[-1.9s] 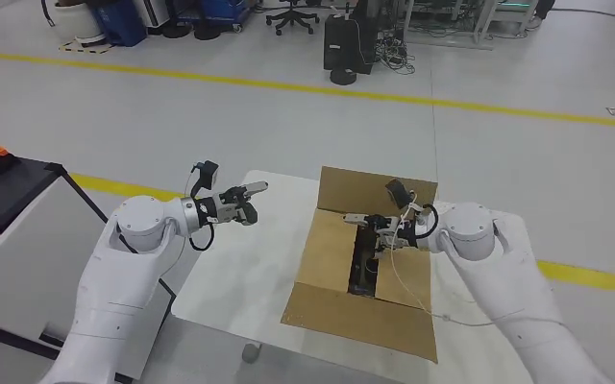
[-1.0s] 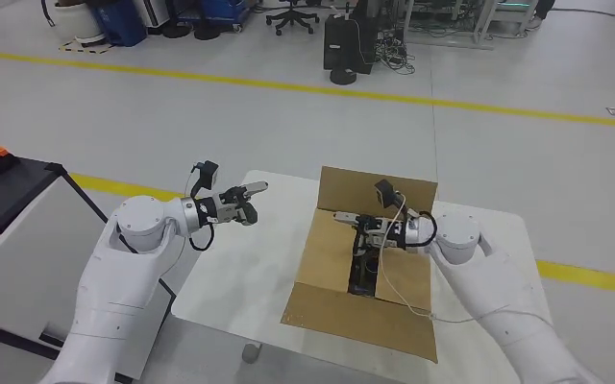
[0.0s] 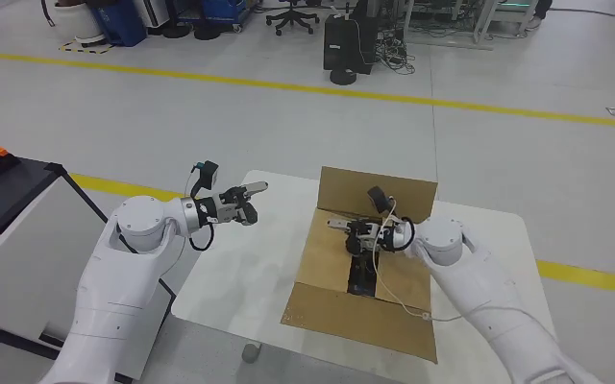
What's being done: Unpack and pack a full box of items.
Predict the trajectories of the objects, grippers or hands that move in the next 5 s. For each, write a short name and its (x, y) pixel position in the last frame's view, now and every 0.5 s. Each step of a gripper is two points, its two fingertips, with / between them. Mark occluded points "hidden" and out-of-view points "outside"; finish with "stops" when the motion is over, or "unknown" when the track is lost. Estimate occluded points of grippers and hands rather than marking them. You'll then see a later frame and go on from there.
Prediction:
left gripper: (267, 184)/(252, 219) (267, 184)/(252, 219) (267, 184)/(252, 219) (267, 184)/(252, 219) (258, 180)/(245, 215) (234, 171)/(227, 205) (221, 168)/(216, 202) (214, 169)/(210, 204) (214, 169)/(210, 204) (214, 169)/(210, 204) (227, 170)/(221, 202)
right gripper: (328, 223)/(350, 248) (347, 218)/(363, 252) (342, 218)/(358, 252) (336, 214)/(346, 249) (326, 207)/(330, 242) (296, 206)/(308, 237) (278, 212)/(297, 240) (268, 222)/(292, 249) (286, 211)/(306, 241) (381, 204)/(369, 233) (459, 208)/(428, 238)

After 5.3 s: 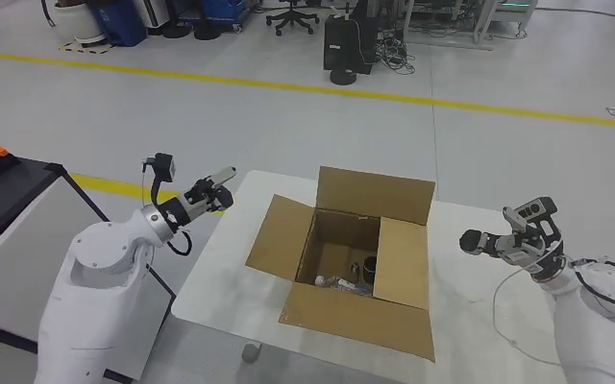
left gripper: (235, 170)/(228, 201) (290, 186)/(276, 211) (311, 193)/(296, 215) (363, 212)/(339, 233) (394, 223)/(359, 250) (398, 230)/(365, 261) (403, 237)/(371, 272) (394, 235)/(365, 272) (424, 244)/(387, 270) (465, 261)/(419, 276) (505, 278)/(452, 282)
right gripper: (505, 210)/(463, 241) (505, 210)/(463, 241) (505, 210)/(463, 241) (505, 210)/(463, 241) (505, 210)/(463, 241) (505, 210)/(463, 241) (505, 210)/(463, 241) (505, 210)/(463, 241) (505, 210)/(463, 241) (541, 215)/(484, 240) (577, 219)/(505, 240)

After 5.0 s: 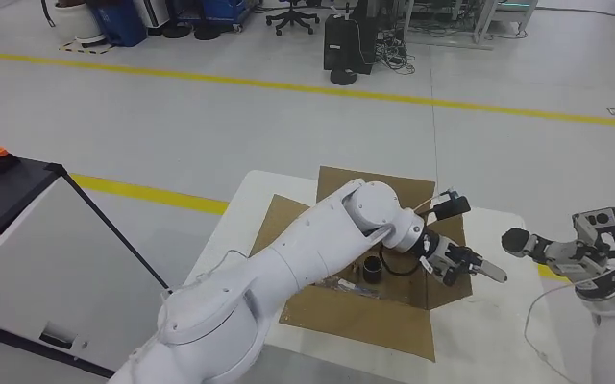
left gripper: (505, 278)/(452, 282) (508, 281)/(454, 288) (504, 275)/(451, 281) (481, 247)/(434, 256) (462, 234)/(418, 242) (459, 235)/(415, 244) (434, 211)/(398, 223) (422, 208)/(388, 219) (408, 221)/(378, 228) (408, 221)/(378, 228) (380, 190)/(355, 211)
right gripper: (577, 219)/(505, 240) (530, 212)/(479, 241) (508, 209)/(470, 241) (493, 213)/(463, 248) (482, 217)/(464, 253) (514, 213)/(481, 243) (491, 205)/(472, 234) (440, 212)/(454, 241) (428, 217)/(448, 241) stops

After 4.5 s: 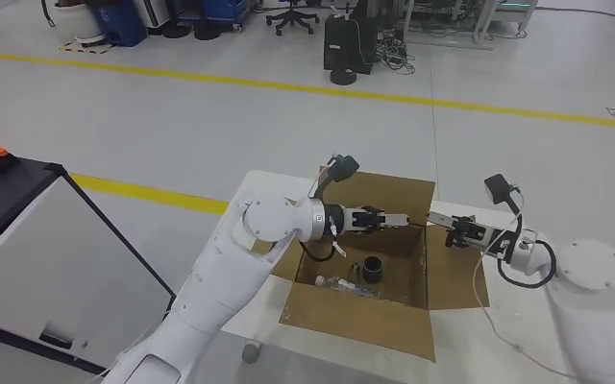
left gripper: (408, 221)/(378, 228) (380, 190)/(355, 211) (336, 173)/(321, 202) (319, 167)/(309, 201) stops
right gripper: (428, 217)/(448, 241) (428, 217)/(448, 241) (400, 234)/(426, 247) (377, 240)/(403, 248) (377, 240)/(403, 248) (373, 250)/(398, 255) (366, 256)/(395, 260) (355, 254)/(390, 261) (346, 250)/(380, 257) (346, 250)/(380, 257) (346, 256)/(379, 262)

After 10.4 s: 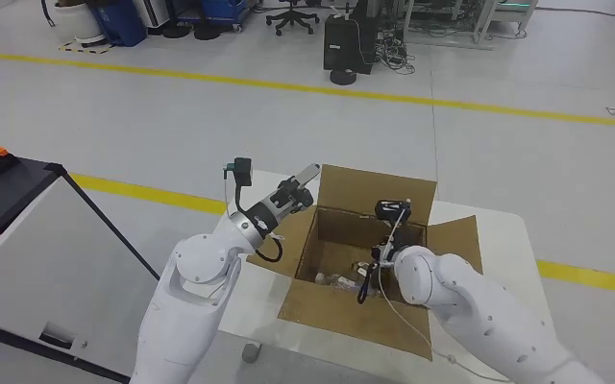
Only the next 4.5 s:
cardboard box: (363, 258) (363, 258) (363, 258) (363, 258) (353, 255) (346, 252) (346, 252) (346, 252) (349, 253) (352, 253)
black cup: (378, 276) (377, 276) (378, 277) (379, 277) (366, 274) (357, 271) (357, 271) (357, 271) (360, 271) (363, 272)
clear plastic bottle: (347, 285) (347, 285) (347, 285) (347, 285) (338, 282) (331, 280) (331, 280) (331, 280) (333, 281) (336, 281)
small metal piece: (355, 270) (355, 270) (355, 270) (355, 270) (348, 267) (341, 265) (339, 265) (339, 265) (342, 265) (345, 266)
right gripper: (354, 266)/(382, 273) (354, 266)/(382, 273) (360, 251)/(384, 266) (375, 251)/(398, 263) (359, 252)/(381, 265) (345, 252)/(367, 266) (343, 254)/(370, 262) (349, 251)/(376, 257) (352, 251)/(382, 257) (353, 252)/(388, 257)

